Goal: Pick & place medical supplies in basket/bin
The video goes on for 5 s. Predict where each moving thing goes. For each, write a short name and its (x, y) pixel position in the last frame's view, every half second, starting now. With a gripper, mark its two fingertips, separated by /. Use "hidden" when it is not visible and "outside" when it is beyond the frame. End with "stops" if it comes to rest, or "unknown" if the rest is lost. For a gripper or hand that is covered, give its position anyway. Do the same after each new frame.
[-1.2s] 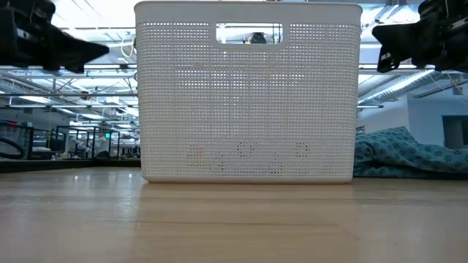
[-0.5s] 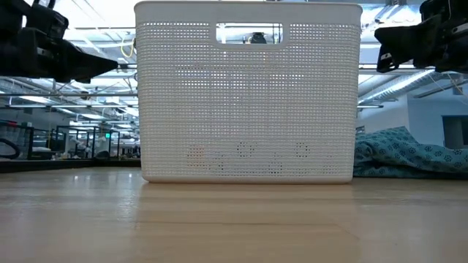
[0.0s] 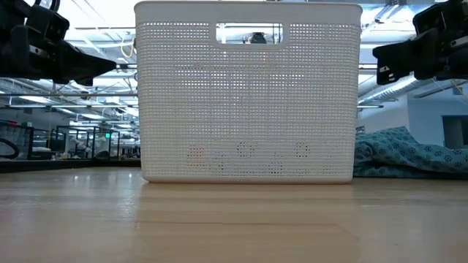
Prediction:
robot's right gripper: (373, 79)/(373, 79) (362, 78)/(362, 78) (362, 72)/(362, 72) stops

